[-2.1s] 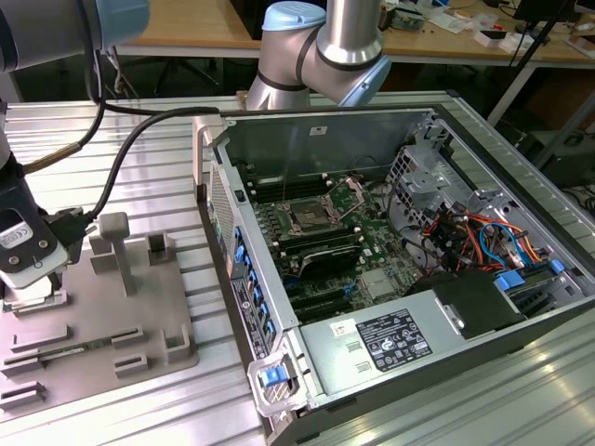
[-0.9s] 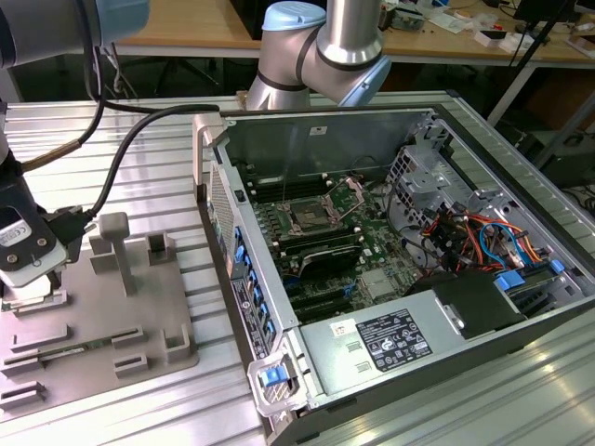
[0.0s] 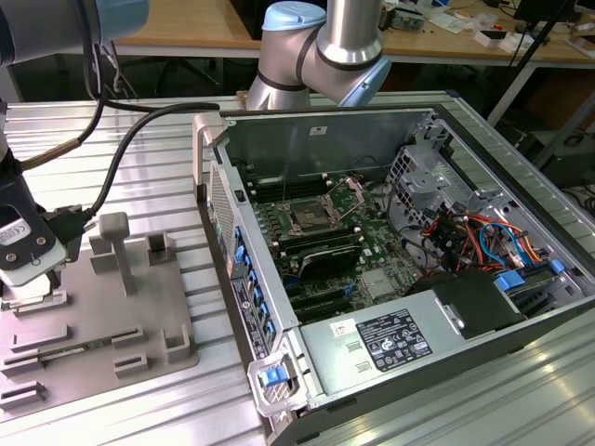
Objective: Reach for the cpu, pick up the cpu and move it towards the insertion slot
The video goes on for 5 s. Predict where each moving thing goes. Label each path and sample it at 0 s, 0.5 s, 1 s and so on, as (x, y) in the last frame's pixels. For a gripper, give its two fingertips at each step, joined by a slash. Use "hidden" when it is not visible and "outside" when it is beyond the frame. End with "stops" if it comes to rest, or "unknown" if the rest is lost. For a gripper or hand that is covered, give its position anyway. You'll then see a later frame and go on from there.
silver square CPU: (28, 288) (28, 288) (27, 287) (26, 286) (25, 285) (24, 283) (23, 282) (23, 282) stops

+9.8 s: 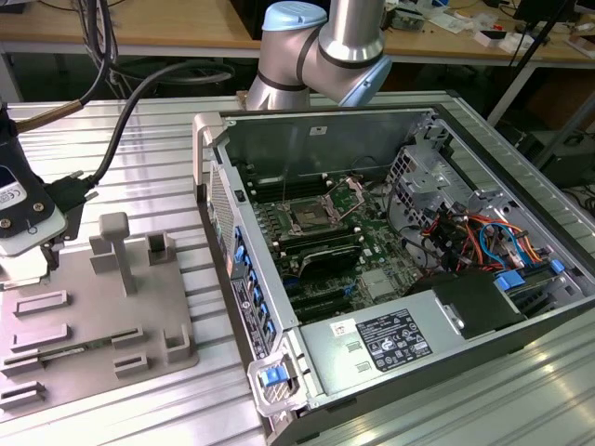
silver square CPU: (24, 269) (24, 267) (23, 266) (22, 265) (21, 263) (21, 261) (20, 259) stops
gripper: (53, 263)/outside (52, 263)/outside (52, 262)/outside (51, 260)/outside (51, 258)/outside (50, 257)/outside (50, 255)/outside stops

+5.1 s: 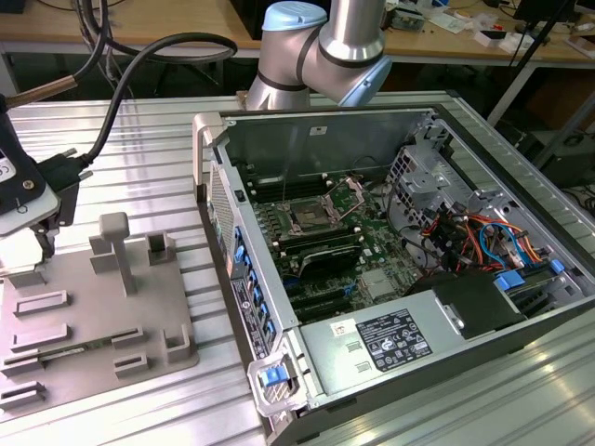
silver square CPU: (18, 255) (16, 252) (15, 249) (13, 246) (11, 241) (5, 226) (1, 215) (2, 213) (3, 211) stops
gripper: (48, 251)/outside (47, 250)/outside (48, 249)/outside (47, 247)/outside (44, 240)/outside (37, 228)/outside (29, 213)/outside (29, 212)/outside (36, 211)/outside stops

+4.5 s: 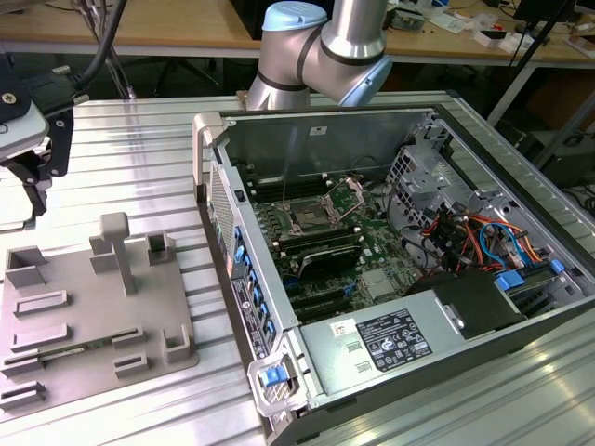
silver square CPU: (5, 211) (7, 210) (9, 210) (15, 209) (22, 209) (27, 208) (43, 206) (56, 205) (64, 203) (77, 202) (86, 201)
gripper: (39, 210)/outside (39, 210)/outside (43, 210)/outside (49, 209)/outside (55, 208)/outside (58, 208)/outside (71, 206)/(12, 214) (87, 204)/(30, 212) (95, 203)/(38, 211) (106, 202)/(50, 209) (115, 201)/(60, 208)

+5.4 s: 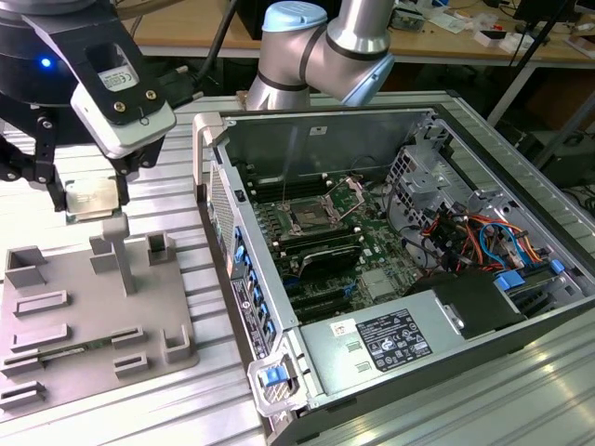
silver square CPU: (93, 200) (100, 199) (106, 198) (108, 197) (110, 197) (114, 197) (118, 196) (122, 196) (126, 195) (131, 195) (136, 194)
gripper: (121, 200)/(67, 207) (127, 200)/(74, 206) (133, 199)/(81, 206) (136, 198)/(84, 205) (137, 198)/(84, 205) (139, 198)/(87, 205) (144, 197)/(93, 204) (146, 197)/(95, 204) (150, 197)/(99, 203) (157, 196)/(107, 203) (162, 196)/(112, 202)

